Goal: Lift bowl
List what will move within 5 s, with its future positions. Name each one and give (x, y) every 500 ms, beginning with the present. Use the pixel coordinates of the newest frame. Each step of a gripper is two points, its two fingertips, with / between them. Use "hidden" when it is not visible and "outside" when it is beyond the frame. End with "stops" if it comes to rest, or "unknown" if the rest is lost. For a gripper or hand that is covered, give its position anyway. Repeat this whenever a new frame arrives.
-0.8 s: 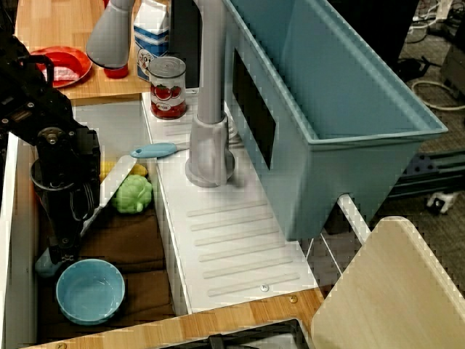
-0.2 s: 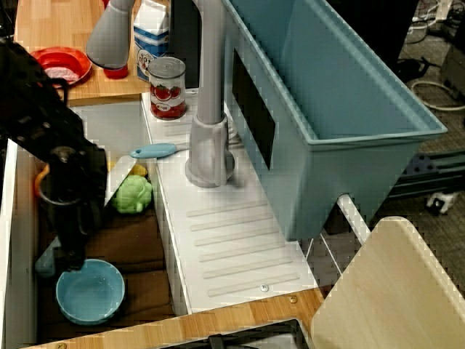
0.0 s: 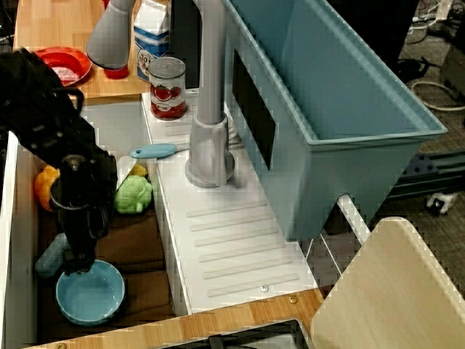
blue bowl: (90, 292) (90, 292) (90, 292) (92, 291) (94, 290) (95, 290) (97, 289) (101, 286) (98, 286) (76, 261) (49, 248)
black robot gripper: (78, 272)/(72, 239) (85, 275)/(76, 242) (94, 277)/(78, 243) (103, 276)/(83, 243) (107, 278)/(85, 245) (103, 284)/(84, 249) (102, 283)/(85, 256) (104, 282)/(90, 269) (101, 282)/(88, 272) (79, 249)/(67, 242) (53, 232)/(41, 226)

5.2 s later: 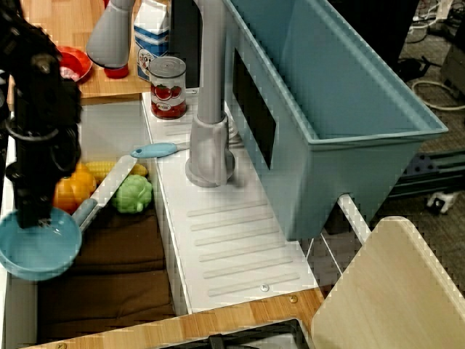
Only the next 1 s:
blue bowl: (39, 244) (26, 258) (12, 222)
black robot gripper: (41, 226)/(30, 220) (26, 238)/(13, 231) (10, 197)/(1, 189)

